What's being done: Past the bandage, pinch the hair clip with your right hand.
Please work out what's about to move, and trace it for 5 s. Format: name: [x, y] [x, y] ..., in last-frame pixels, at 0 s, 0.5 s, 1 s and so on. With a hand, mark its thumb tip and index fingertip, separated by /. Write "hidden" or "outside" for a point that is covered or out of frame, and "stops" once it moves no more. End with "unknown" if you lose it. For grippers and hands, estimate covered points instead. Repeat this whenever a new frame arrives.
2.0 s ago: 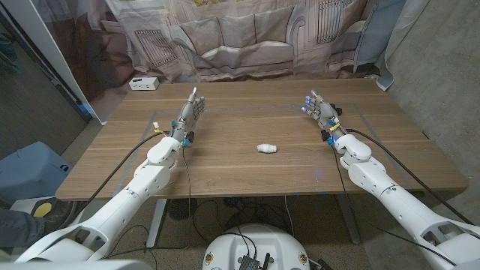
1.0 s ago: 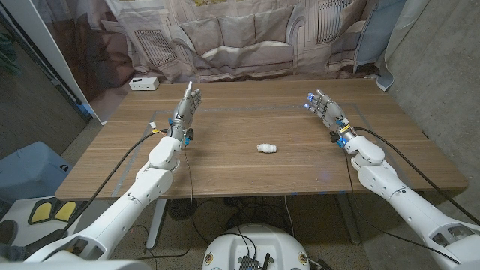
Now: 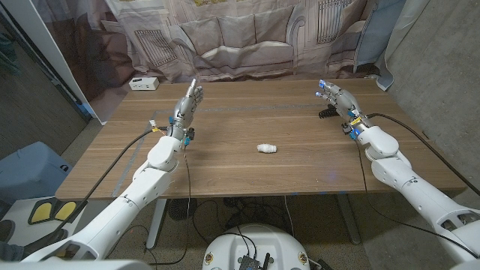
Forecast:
right robot hand: [325, 83]/[320, 82] [326, 80]/[325, 78] [332, 82]/[331, 79] [340, 85]/[341, 79] [345, 90]/[350, 79] [347, 92]/[354, 79] [347, 92]/[354, 77] [345, 93]/[350, 78] [344, 94]/[347, 78] [343, 94]/[344, 77] [344, 95]/[340, 77]

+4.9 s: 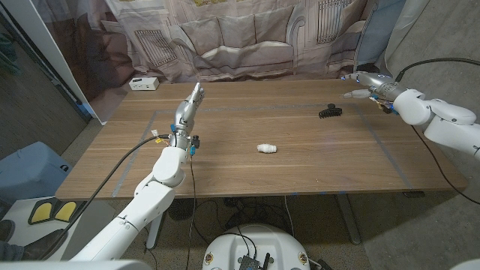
left robot hand: [198, 83]/[202, 89] [197, 83]/[201, 89] [197, 84]/[200, 90] [198, 85]/[201, 91] [199, 87]/[202, 92] [199, 88]/[202, 94] [199, 89]/[203, 95] [200, 91]/[203, 96] [201, 92]/[204, 97] stops
right robot hand: [343, 95]/[341, 77] [344, 95]/[340, 77] [345, 95]/[338, 77] [344, 98]/[337, 78] [339, 103]/[332, 83] [337, 106]/[329, 89] [337, 107]/[329, 92] [336, 109]/[328, 93] [336, 111]/[327, 95] [335, 112]/[328, 97] [336, 113]/[327, 100]

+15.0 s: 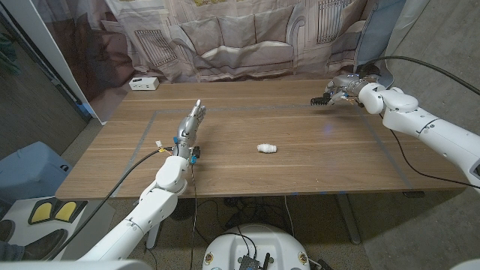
black hair claw clip: [322, 100] [324, 101] [329, 104] [331, 106] [332, 107] [334, 109] stops
right robot hand: [329, 104]/[325, 94] [331, 106]/[327, 94] [335, 108]/[331, 97] [336, 109]/[333, 98] [337, 110]/[334, 99] [339, 112]/[336, 102] [340, 113]/[337, 103] [339, 113]/[338, 103] [338, 113]/[338, 103] stops

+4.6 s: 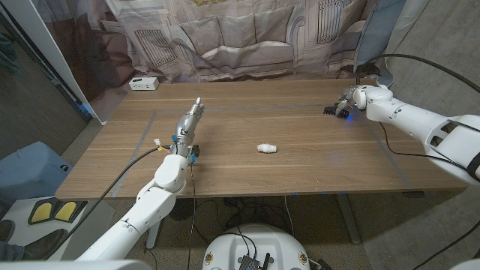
left robot hand: [199, 97]/[203, 104] [198, 97]/[202, 104] [198, 97]/[202, 104] [196, 97]/[201, 103] [195, 94]/[199, 100] [193, 92]/[198, 98] [191, 89]/[197, 96] [193, 87]/[199, 94] [195, 87]/[200, 93] stops
right robot hand: [337, 113]/[338, 103] [335, 113]/[338, 102] [333, 113]/[337, 100] [331, 112]/[336, 99] [328, 108]/[333, 96] [326, 104]/[330, 93] [324, 101]/[329, 89] [321, 98]/[326, 86] [320, 95]/[328, 82] [319, 91]/[329, 81] [321, 87]/[327, 82]

